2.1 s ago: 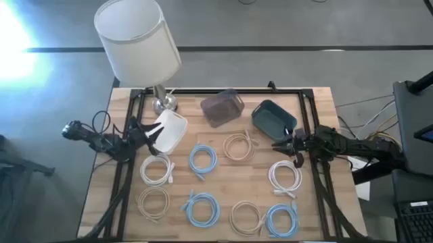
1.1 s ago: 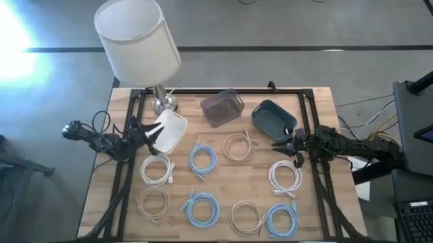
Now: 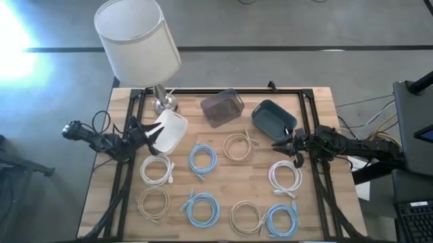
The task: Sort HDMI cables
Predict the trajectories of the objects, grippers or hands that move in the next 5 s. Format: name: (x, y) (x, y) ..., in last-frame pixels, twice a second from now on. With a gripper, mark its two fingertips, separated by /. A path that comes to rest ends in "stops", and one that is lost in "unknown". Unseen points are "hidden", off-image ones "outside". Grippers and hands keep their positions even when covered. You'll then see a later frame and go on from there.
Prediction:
robot's left gripper: (161, 124)/(163, 127) (161, 124)/(163, 127) (161, 124)/(163, 127) (161, 124)/(163, 127) (161, 124)/(163, 127) (161, 124)/(163, 127) (161, 124)/(163, 127) (160, 124)/(163, 127) (161, 125)/(163, 129) (159, 119)/(162, 126) (171, 139)/(173, 147)
robot's right gripper: (272, 149)/(272, 146) (273, 149)/(272, 146) (272, 149)/(272, 146) (273, 149)/(272, 146) (272, 149)/(272, 146) (273, 149)/(272, 146) (273, 140)/(273, 138) (281, 117)/(283, 113) (280, 123)/(281, 117) (278, 120)/(279, 113) (258, 124)/(260, 117)

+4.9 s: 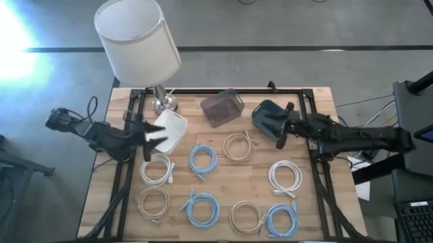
white coiled cable: (157, 169) (157, 169) (157, 169) (159, 164) (160, 160) (162, 155) (159, 120) (160, 118) (163, 121) (164, 124) (165, 125)
robot's left gripper: (168, 130)/(170, 139) (178, 166)/(180, 173) (168, 171)/(173, 176) (168, 172)/(173, 177) (174, 177)/(175, 178) (175, 163)/(177, 165) (174, 127)/(175, 128) (174, 126)/(175, 127) (169, 128)/(172, 130) (169, 128)/(174, 130) (176, 124)/(180, 127)
robot's right gripper: (262, 123)/(264, 116) (244, 125)/(247, 119) (233, 123)/(236, 116) (228, 127)/(230, 120) (228, 127)/(230, 120) (228, 127)/(230, 121) (228, 127)/(230, 121) (228, 127)/(230, 121) (228, 127)/(230, 121) (228, 127)/(230, 121) (232, 132)/(234, 126)

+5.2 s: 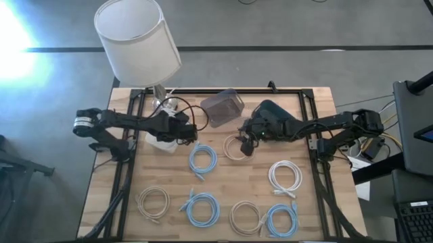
white coiled cable: (285, 178) (285, 178) (285, 178) (285, 178) (285, 175) (277, 165) (258, 150) (243, 145) (233, 144) (233, 146) (229, 148)
robot's left gripper: (177, 122)/(182, 126) (191, 124)/(194, 127) (193, 120)/(196, 124) (200, 116)/(202, 120) (202, 115)/(205, 119) (202, 115)/(205, 119) (210, 130)/(211, 134) (219, 143)/(217, 148) (222, 145)/(220, 149) (225, 145)/(223, 150) (222, 152)/(222, 154)
robot's right gripper: (235, 138)/(238, 131) (255, 148)/(260, 143) (265, 161)/(272, 159) (268, 173)/(276, 173) (268, 173)/(274, 172) (267, 170)/(267, 170) (246, 158)/(246, 158) (236, 161)/(236, 161) (230, 160)/(230, 160) (227, 162)/(227, 162) (226, 162)/(226, 162)

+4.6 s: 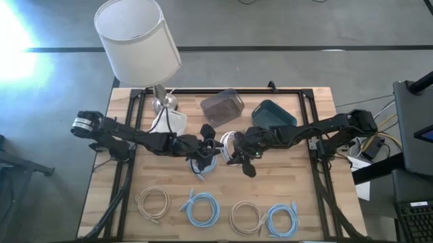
white coiled cable: (233, 147) (229, 148) (223, 148) (210, 142) (185, 127) (172, 126) (164, 127) (165, 128) (165, 128) (166, 126) (169, 126)
robot's left gripper: (225, 146)/(223, 150) (221, 154)/(221, 154) (219, 155)/(219, 155) (211, 142)/(211, 142) (189, 130)/(189, 130) (167, 124)/(167, 124) (157, 130)/(158, 130) (159, 132)/(161, 133) (157, 128)/(161, 133) (158, 125)/(163, 130) (165, 121)/(169, 126)
robot's right gripper: (226, 162)/(226, 162) (226, 162)/(226, 162) (227, 160)/(226, 155) (228, 156)/(229, 148) (229, 156)/(229, 148) (229, 156)/(229, 148) (229, 156)/(229, 148) (229, 156)/(229, 148) (225, 154)/(225, 146) (220, 157)/(220, 149) (210, 177)/(207, 170)

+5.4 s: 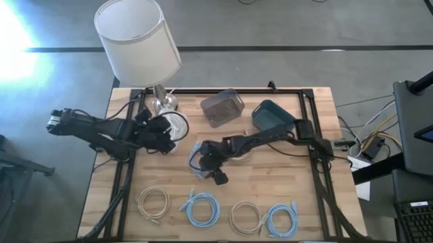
blue coiled cable: (202, 160) (203, 157) (203, 156) (203, 156) (206, 148) (214, 120) (214, 113) (213, 106) (213, 102) (214, 104) (215, 106)
robot's right gripper: (205, 178)/(202, 172) (204, 172)/(202, 168) (205, 172)/(203, 166) (205, 168)/(204, 166) (204, 164)/(204, 164) (213, 127)/(213, 127) (213, 104)/(213, 104) (210, 106)/(210, 105) (205, 108)/(206, 107) (202, 112)/(205, 108) (203, 135)/(205, 129)

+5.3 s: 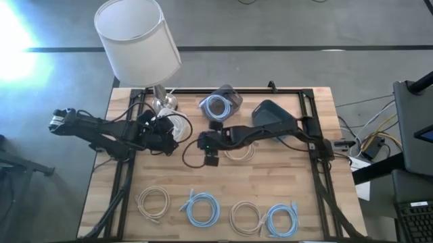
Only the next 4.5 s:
blue coiled cable: (202, 209) (202, 209) (202, 209) (202, 209) (201, 211) (199, 216) (204, 205) (210, 177) (215, 141) (220, 106)
robot's left gripper: (169, 122)/(173, 128) (169, 124)/(173, 129) (169, 124)/(173, 129) (169, 124)/(173, 129) (168, 127)/(172, 132) (168, 128)/(171, 133) (168, 128)/(172, 134) (170, 130)/(174, 135) stops
robot's right gripper: (204, 146)/(205, 140) (210, 152)/(211, 147) (211, 175)/(211, 170) (208, 192)/(208, 188) (206, 200)/(207, 196) (203, 202)/(203, 197) (208, 194)/(208, 193) (210, 155)/(210, 155) (224, 105)/(224, 105) (226, 86)/(226, 86)

